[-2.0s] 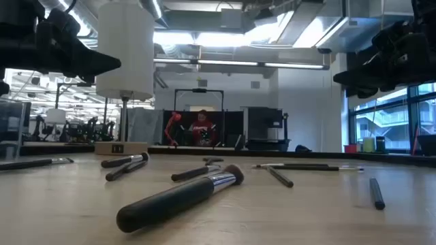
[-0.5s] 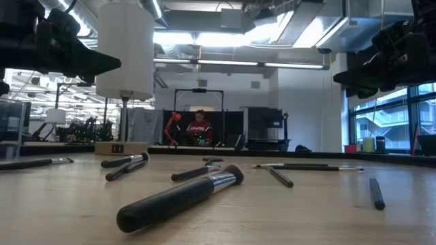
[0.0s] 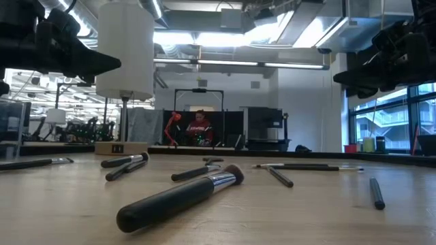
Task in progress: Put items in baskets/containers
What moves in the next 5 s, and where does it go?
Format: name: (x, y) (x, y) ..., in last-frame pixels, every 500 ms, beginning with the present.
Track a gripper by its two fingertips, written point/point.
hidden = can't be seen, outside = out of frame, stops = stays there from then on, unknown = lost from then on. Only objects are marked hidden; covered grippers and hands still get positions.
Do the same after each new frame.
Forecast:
large round-tipped makeup brush: (125, 161) (125, 161) (125, 161) (125, 161) (125, 161) (125, 161) (125, 161) (124, 161) (118, 159) (106, 157) (113, 73)
robot's left gripper: (122, 64)/(121, 63) (122, 64)/(121, 63) (122, 44)/(121, 42) (122, 36)/(121, 33) (136, 72)/(136, 72) (137, 102)/(138, 102) (135, 143)/(145, 140) (131, 158)/(142, 155) (127, 163)/(133, 163) (127, 156)/(132, 155) (135, 68)/(137, 65)
robot's right gripper: (336, 82)/(335, 83) (336, 82)/(335, 83) (336, 69)/(335, 71) (327, 73)/(327, 75) (307, 73)/(308, 73) (298, 100)/(303, 101) (296, 102)/(303, 105) (300, 106)/(307, 109) (303, 109)/(310, 112) (293, 99)/(300, 101) (292, 96)/(298, 99)

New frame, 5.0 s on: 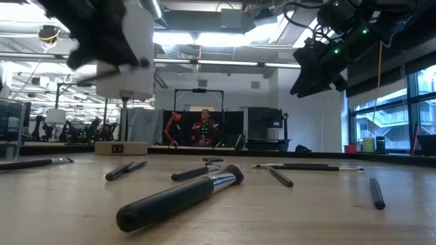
large round-tipped makeup brush: (113, 73) (66, 44) (44, 61) (31, 78) (20, 90) (10, 100) (0, 111) stops
robot's left gripper: (135, 68)/(137, 65) (96, 37)/(94, 33) (74, 59)/(72, 54) (58, 76)/(55, 72) (53, 84)/(49, 77) (95, 57)/(97, 49) (159, 97)/(167, 91) (210, 118)/(216, 113) (242, 127)/(247, 126) (232, 116)/(239, 110) (219, 132)/(228, 129)
robot's right gripper: (292, 96)/(298, 99) (292, 96)/(299, 99) (292, 97)/(299, 99) (292, 97)/(299, 99) (291, 95)/(298, 98) (288, 94)/(294, 97) (302, 95)/(309, 96) (313, 100)/(320, 101) (319, 117)/(328, 117) (306, 102)/(314, 104) (310, 108)/(317, 112)

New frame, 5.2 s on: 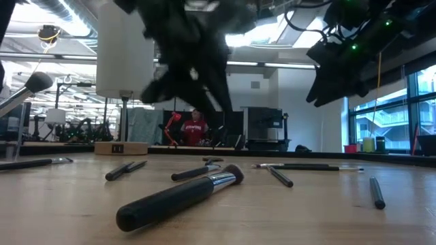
large angled makeup brush: (181, 197) (181, 197) (181, 197) (181, 197) (176, 196) (154, 176) (143, 108) (108, 67) (74, 26) (51, 41) (31, 68)
robot's left gripper: (220, 120)/(230, 112) (219, 119)/(235, 110) (220, 139)/(241, 134) (210, 162)/(241, 158) (209, 185)/(240, 185) (206, 188)/(216, 189) (175, 88)/(183, 86) outside outside (70, 29)/(71, 27) (60, 55)/(61, 53)
robot's right gripper: (308, 105)/(315, 109) (313, 109)/(320, 112) (314, 110)/(320, 113) (322, 116)/(329, 118) stops

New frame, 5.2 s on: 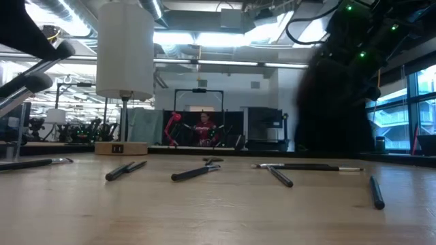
large angled makeup brush: (23, 80) (5, 101) stops
thin black makeup brush: (291, 165) (291, 165) (291, 165) (291, 165) (291, 165) (293, 166) (295, 166) (279, 152) (249, 104) (239, 71) (244, 56)
robot's left gripper: (56, 62)/(57, 60) (49, 65)/(50, 62) (101, 49)/(110, 46) (172, 106)/(182, 106) (197, 108)/(205, 109) (201, 119)/(207, 121) (179, 136)/(183, 141) (204, 73)/(210, 73) (184, 49)/(191, 45) (201, 58)/(206, 42) (233, 27)/(237, 6)
robot's right gripper: (322, 117)/(329, 120) (322, 118)/(329, 120) (315, 111)/(322, 115) (309, 101)/(313, 105) (308, 143)/(305, 143) (301, 165)/(296, 163) (303, 177)/(300, 176) (295, 171)/(295, 170) (242, 100)/(242, 101) (238, 75)/(238, 77) (247, 45)/(247, 47)

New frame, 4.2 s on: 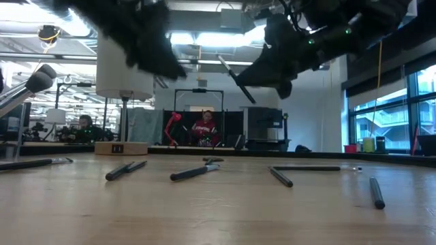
thin black makeup brush: (236, 80) (241, 65) (246, 50) (249, 40) (250, 47) (250, 55) (231, 57) (134, 37) (17, 3) (31, 85) (103, 182)
robot's left gripper: (179, 82)/(188, 79) (209, 49)/(213, 31) (249, 23)/(255, 3) (252, 31)/(258, 16) (253, 45)/(256, 36) (257, 35)/(259, 33) (258, 43)/(259, 41) (167, 18)/(168, 16) outside (10, 13)/(5, 7) (51, 52)/(50, 48)
robot's right gripper: (236, 83)/(236, 84) (240, 59)/(240, 61) (247, 44)/(247, 46) (248, 44)/(247, 46) (248, 53)/(247, 55) (248, 61)/(248, 63) (248, 67)/(247, 70) (255, 73)/(255, 79) (257, 75)/(258, 81) stops

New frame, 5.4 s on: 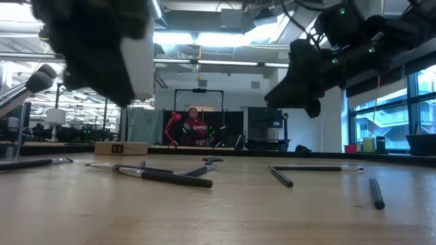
thin black makeup brush: (162, 177) (163, 177) (163, 177) (163, 177) (163, 177) (163, 177) (163, 177) (163, 177) (147, 179) (105, 184) (63, 190)
thin black makeup brush: (129, 168) (125, 168) (125, 168) (125, 168) (125, 168) (125, 168) (125, 168) (125, 168) (121, 168) (111, 168) (102, 168)
thin black makeup brush: (197, 173) (200, 172) (201, 172) (201, 172) (201, 172) (201, 172) (201, 172) (201, 172) (194, 172) (176, 170) (158, 168)
thin black makeup brush: (33, 164) (33, 164) (33, 164) (30, 164) (18, 165) (20, 165) stops
robot's left gripper: (134, 109)/(135, 104) (145, 107)/(148, 105) (89, 125)/(95, 128) (56, 155)/(64, 164) (51, 158)/(58, 166) (139, 146)/(149, 148) (192, 136)/(204, 132) (195, 158)/(214, 149) (187, 182)/(206, 177) (169, 183)/(174, 183) (178, 170)/(181, 170)
robot's right gripper: (264, 103)/(266, 109) (276, 115)/(279, 119) (277, 114)/(280, 117) (278, 115)/(282, 118) (279, 116)/(283, 119) (284, 118)/(287, 121) (302, 99)/(304, 102) (309, 103)/(312, 107) stops

